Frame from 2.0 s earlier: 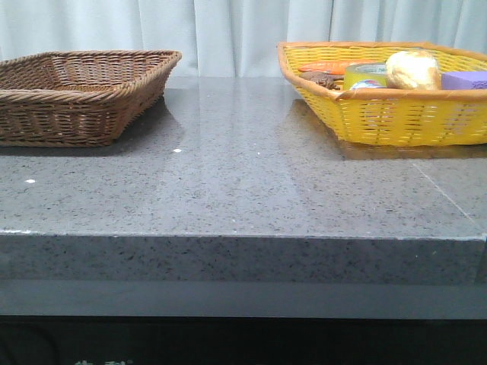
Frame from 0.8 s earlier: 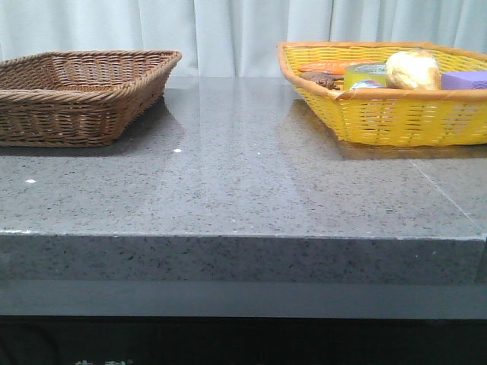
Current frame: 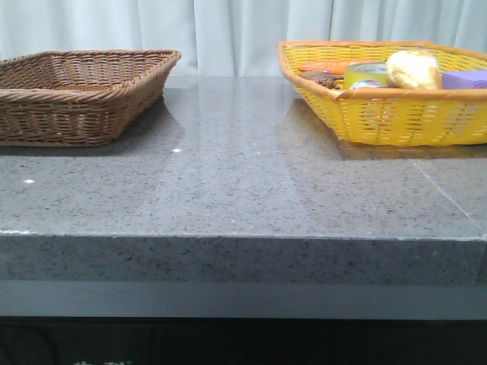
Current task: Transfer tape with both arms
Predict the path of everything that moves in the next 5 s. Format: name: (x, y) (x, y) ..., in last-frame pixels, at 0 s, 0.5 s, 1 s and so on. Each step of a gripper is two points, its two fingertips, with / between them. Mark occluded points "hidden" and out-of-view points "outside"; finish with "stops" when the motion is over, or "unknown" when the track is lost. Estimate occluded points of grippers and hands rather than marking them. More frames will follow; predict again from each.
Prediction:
yellow tape roll: (386, 84) (386, 84) (386, 84) (386, 84) (386, 84) (387, 84) (391, 81) (397, 74) hidden (225, 54) (198, 158)
robot's right gripper: outside outside outside outside (419, 5)/(463, 10) (405, 64)/(446, 69) (418, 74)/(433, 76) (430, 36)/(445, 38) outside (257, 27)/(276, 28) (229, 121)/(248, 118)

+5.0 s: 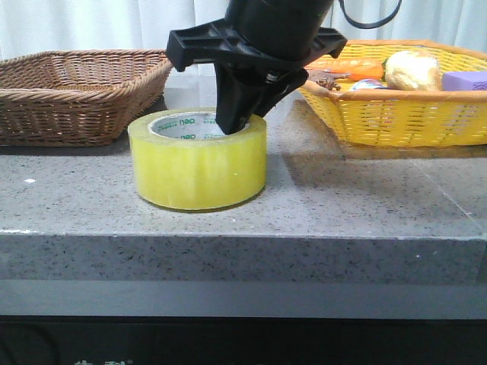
yellow tape roll: (198, 158) (198, 162) (198, 162) (198, 162) (198, 162) (198, 162) (198, 162) (205, 162) (212, 161) (218, 153) (218, 82)
robot's left gripper: outside outside outside outside outside outside (105, 118)/(156, 111) (159, 131)/(190, 128) (166, 128)/(182, 126) (166, 123)/(180, 121) (173, 62)/(185, 60)
robot's right gripper: (229, 121)/(248, 118) (218, 20)/(255, 22) outside outside stops

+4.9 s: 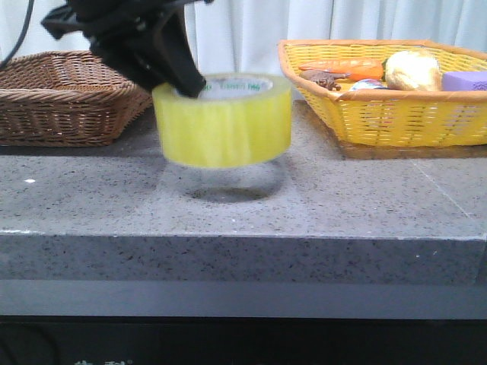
yellow tape roll: (222, 120) (176, 27) (92, 67) (61, 86) stops
robot's left gripper: (172, 87)/(184, 85) outside (13, 55)/(24, 53) (6, 57)/(36, 52) outside outside stops

